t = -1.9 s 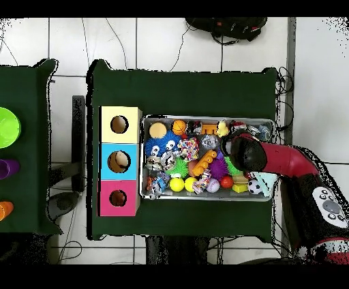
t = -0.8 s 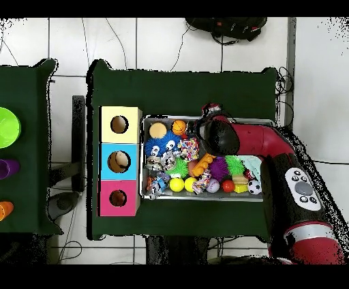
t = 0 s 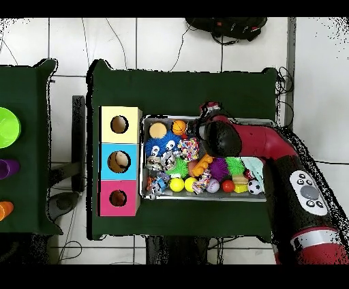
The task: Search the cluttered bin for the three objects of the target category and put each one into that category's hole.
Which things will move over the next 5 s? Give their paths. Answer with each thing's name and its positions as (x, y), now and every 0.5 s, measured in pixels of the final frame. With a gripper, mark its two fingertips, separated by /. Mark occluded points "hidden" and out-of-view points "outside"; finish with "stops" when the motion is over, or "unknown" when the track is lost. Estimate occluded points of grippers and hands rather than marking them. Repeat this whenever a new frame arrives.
gripper: (211, 104)/(213, 114) (190, 108)/(195, 117) (179, 117)/(183, 126) (189, 131)/(192, 140) (210, 138)/(212, 148) (215, 131)/(217, 141) (211, 126)/(213, 135) (212, 130)/(214, 140) (217, 138)/(219, 147) (214, 144)/(217, 152) (220, 143)/(221, 152)

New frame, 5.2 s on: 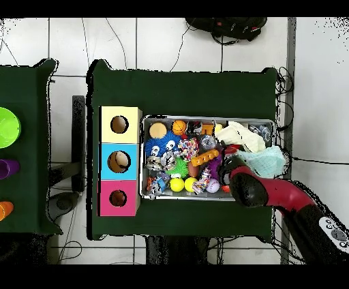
pale yellow cloth: (240, 136) (240, 136) (240, 136) (240, 135) (240, 134) (238, 134) (237, 134) (236, 134) (241, 135) (245, 139) (246, 142)
gripper: (224, 144)/(225, 153) (227, 144)/(228, 152) (227, 139)/(228, 147) (227, 127)/(228, 135) (226, 124)/(227, 133) (223, 124)/(224, 133) (222, 124)/(223, 131) (224, 125)/(224, 125) (230, 125)/(230, 125) (239, 143)/(239, 143) (239, 155)/(239, 155)

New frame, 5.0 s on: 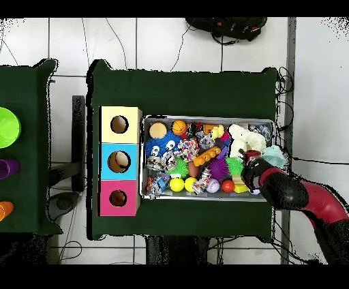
pale yellow cloth: (246, 142) (242, 144) (236, 147) (220, 160) (214, 167) stops
light blue cloth: (263, 167) (263, 167) (263, 166) (260, 164) (252, 163) stops
gripper: (241, 154)/(241, 154) (234, 156)/(234, 156) (228, 154)/(228, 154) (206, 170)/(206, 170) (195, 184)/(195, 184) (195, 187)/(195, 187) (193, 183)/(198, 191) (205, 180)/(209, 189) (228, 154)/(231, 164) (241, 120)/(244, 129) (233, 110)/(236, 120)

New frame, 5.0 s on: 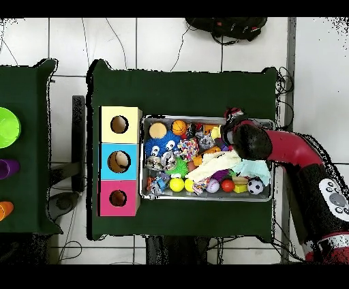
gripper: (232, 110)/(235, 119) (231, 110)/(235, 119) (228, 113)/(231, 123) (227, 117)/(229, 128) (221, 116)/(223, 126) (191, 113)/(195, 123) (184, 115)/(187, 124) (200, 115)/(202, 124) (215, 115)/(217, 124) (218, 112)/(220, 121) (214, 113)/(215, 123)

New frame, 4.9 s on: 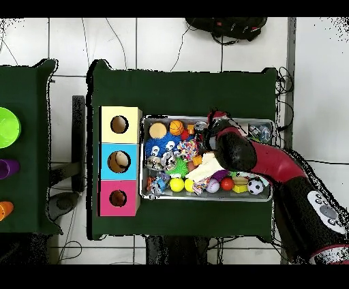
small dark soda can: (201, 128) (201, 128) (201, 128) (201, 128) (201, 128) (201, 128) (201, 128) (201, 128) (201, 128) (199, 131) (201, 138)
gripper: (216, 110)/(218, 120) (205, 126)/(208, 136) (190, 149)/(194, 158) (200, 153)/(203, 162) (219, 158)/(221, 168) (231, 139)/(232, 150) (228, 119)/(229, 129) (224, 119)/(226, 129) (217, 121)/(220, 130) (204, 126)/(207, 134) (202, 130)/(205, 138)

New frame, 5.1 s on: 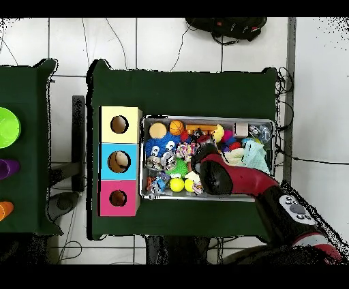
gripper: (202, 133)/(206, 140) (213, 140)/(215, 149) (221, 142)/(223, 150) (217, 141)/(220, 149) (203, 145)/(207, 153) (218, 147)/(220, 156) (231, 149)/(232, 158) (221, 129)/(222, 137) (212, 130)/(215, 138) (213, 130)/(216, 138) (218, 131)/(220, 139)

